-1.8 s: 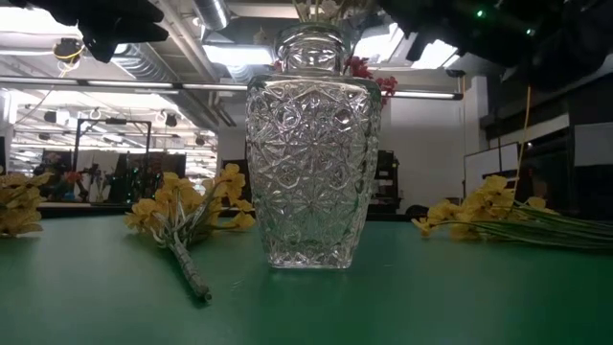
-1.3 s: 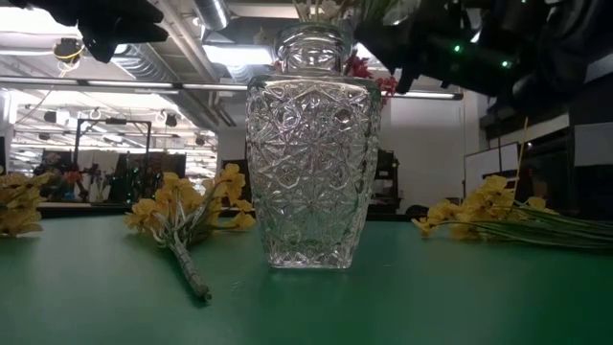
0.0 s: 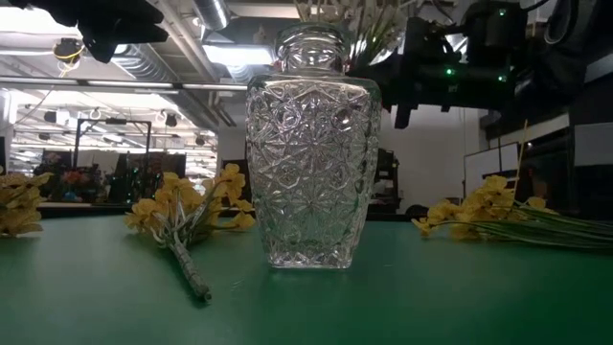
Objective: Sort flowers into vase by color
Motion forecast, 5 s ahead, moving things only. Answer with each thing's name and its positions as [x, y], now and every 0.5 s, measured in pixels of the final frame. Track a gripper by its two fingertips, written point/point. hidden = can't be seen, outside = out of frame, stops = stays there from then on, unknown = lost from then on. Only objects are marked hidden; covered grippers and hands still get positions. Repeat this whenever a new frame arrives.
yellow flower bunch: [17, 204] [17, 204] [17, 204] [17, 204] [17, 204] [17, 204] [23, 205] [52, 209] [80, 213] [103, 217] [101, 217]
robot's left gripper: [167, 34]/[162, 17] [167, 34]/[162, 17] [168, 35]/[163, 18] [155, 25]/[143, 3] [55, 48]/[14, 14] outside outside [165, 173]/[153, 170] [44, 153]/[8, 142] outside outside
robot's right gripper: [347, 70]/[348, 75] [345, 68]/[347, 85] [356, 75]/[359, 93] [386, 84]/[388, 104] [399, 85]/[400, 105] [400, 85]/[400, 106] [401, 88]/[402, 109] [398, 82]/[399, 103] [400, 84]/[400, 105] [404, 95]/[405, 116] [404, 95]/[405, 115]

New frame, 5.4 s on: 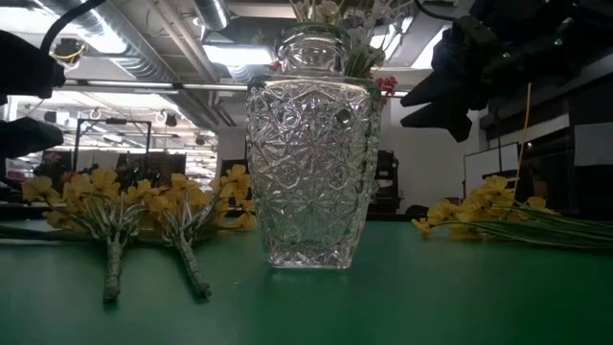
yellow flower bunch: [100, 217] [103, 194] [106, 172] [112, 166] [124, 184] [134, 199] stops
white flower bunch: [19, 233] [15, 214] [12, 195] [37, 155] [104, 83] [158, 26] hidden hidden hidden hidden hidden
robot's left gripper: outside outside outside [31, 81]/[26, 79] [147, 36]/[144, 35] [209, 9]/[207, 10] outside outside outside outside outside
robot's right gripper: [404, 95]/[405, 115] [404, 95]/[405, 116] [404, 89]/[404, 111] [405, 87]/[404, 110] [403, 24]/[395, 54] outside outside outside outside outside outside

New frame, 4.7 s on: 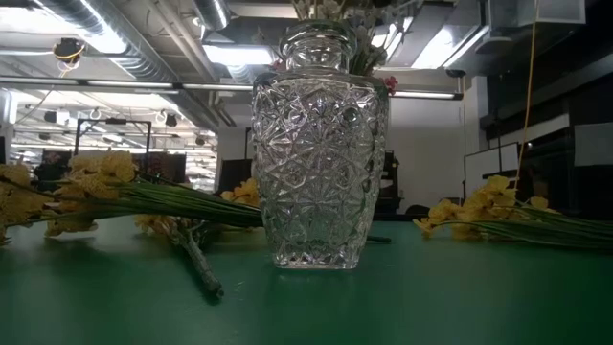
white flower bunch: hidden hidden hidden hidden hidden hidden hidden [290, 8] [297, 10] [305, 11] [310, 14]

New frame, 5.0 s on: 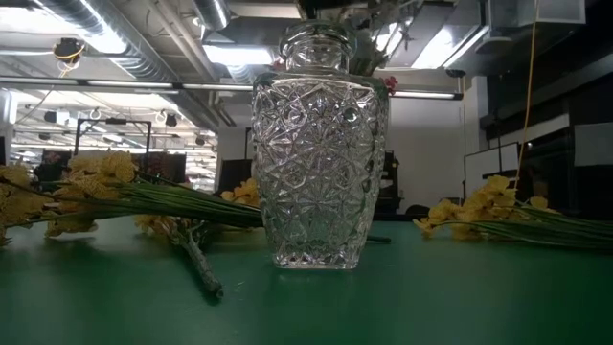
white flower bunch: [310, 14] [312, 16] [311, 21] [308, 28] [306, 35] [306, 42] [308, 49] [311, 56] stops
robot's right gripper: outside [310, 0]/[310, 0] [306, 26]/[306, 26] [313, 57]/[313, 57] [314, 64]/[315, 65] [317, 84]/[319, 84] [312, 80]/[317, 85] [331, 70]/[334, 78] [380, 43]/[378, 53] outside/[467, 11] [568, 66]/[574, 81]

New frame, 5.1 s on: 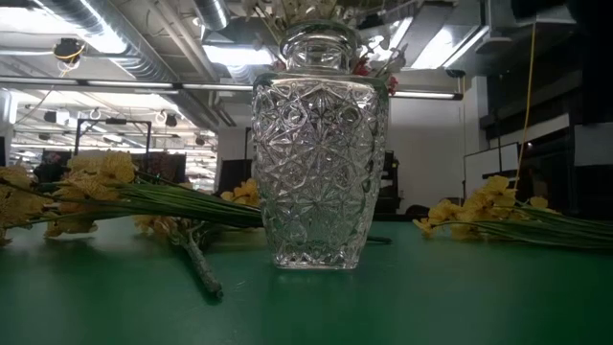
yellow flower bunch: [512, 218] [512, 218] [512, 218] [513, 218] [508, 216] [477, 178] [441, 43] hidden hidden hidden hidden
robot's right gripper: [598, 100]/[600, 111] outside outside outside outside [547, 213]/[549, 213] [499, 66]/[500, 67] outside outside outside outside

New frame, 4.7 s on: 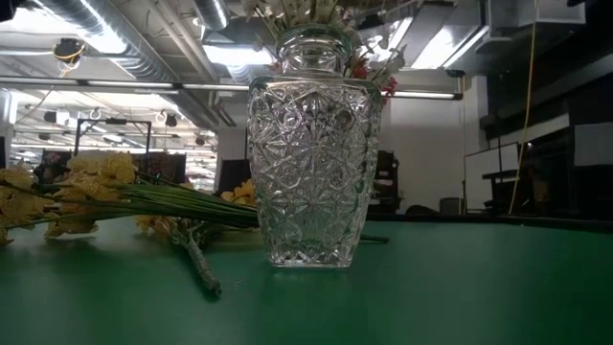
yellow flower bunch: [134, 199] [134, 199] [134, 199] [134, 199] [134, 199] [134, 199] [134, 199] [134, 199] [134, 199] [140, 200] [175, 202]
yellow flower bunch: [195, 227] [195, 227] [195, 227] [195, 227] [195, 227] [195, 227] [195, 227] [195, 227] [195, 227] [197, 226] [212, 222]
yellow flower bunch: hidden hidden hidden [316, 24] [316, 45] [316, 63] stops
robot's right gripper: outside outside outside outside outside outside outside/[358, 36] [393, 166]/[385, 176] [357, 214]/[353, 217] [368, 230]/[368, 230] [368, 206]/[368, 206]

